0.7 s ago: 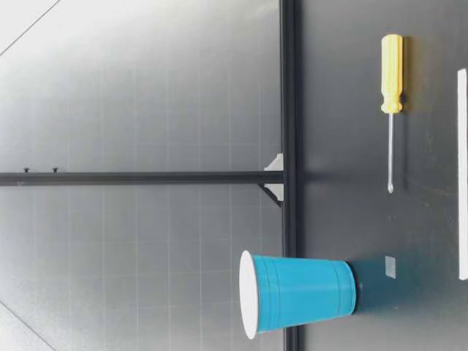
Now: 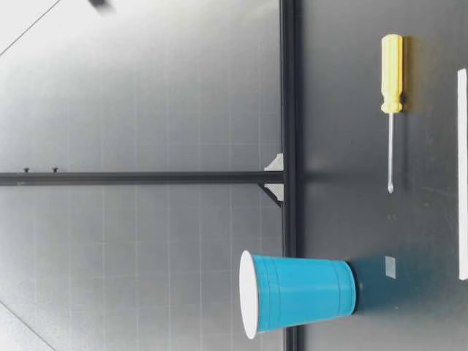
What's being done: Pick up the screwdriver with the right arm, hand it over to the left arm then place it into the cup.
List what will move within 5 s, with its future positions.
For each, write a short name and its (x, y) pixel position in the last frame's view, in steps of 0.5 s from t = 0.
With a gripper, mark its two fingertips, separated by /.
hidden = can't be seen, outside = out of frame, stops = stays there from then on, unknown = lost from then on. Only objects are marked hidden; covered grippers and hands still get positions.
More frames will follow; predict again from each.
yellow-handled screwdriver: (392, 104) (392, 104) (392, 104) (392, 104) (392, 104) (356, 111) (266, 138) (152, 179) (113, 209) (110, 229) (110, 233)
robot's left gripper: outside outside outside outside outside outside outside (76, 319)/(42, 345) (66, 262)/(25, 280) (52, 252)/(8, 271) (36, 253)/(32, 255)
robot's right gripper: (113, 10)/(114, 11) (256, 71)/(238, 76) (352, 91)/(324, 104) (394, 100)/(363, 111) (410, 92)/(385, 100) (394, 98)/(388, 100) (265, 142)/(263, 141) (119, 170)/(123, 170) (113, 214)/(116, 213) (103, 229)/(106, 227) (107, 229)/(110, 227)

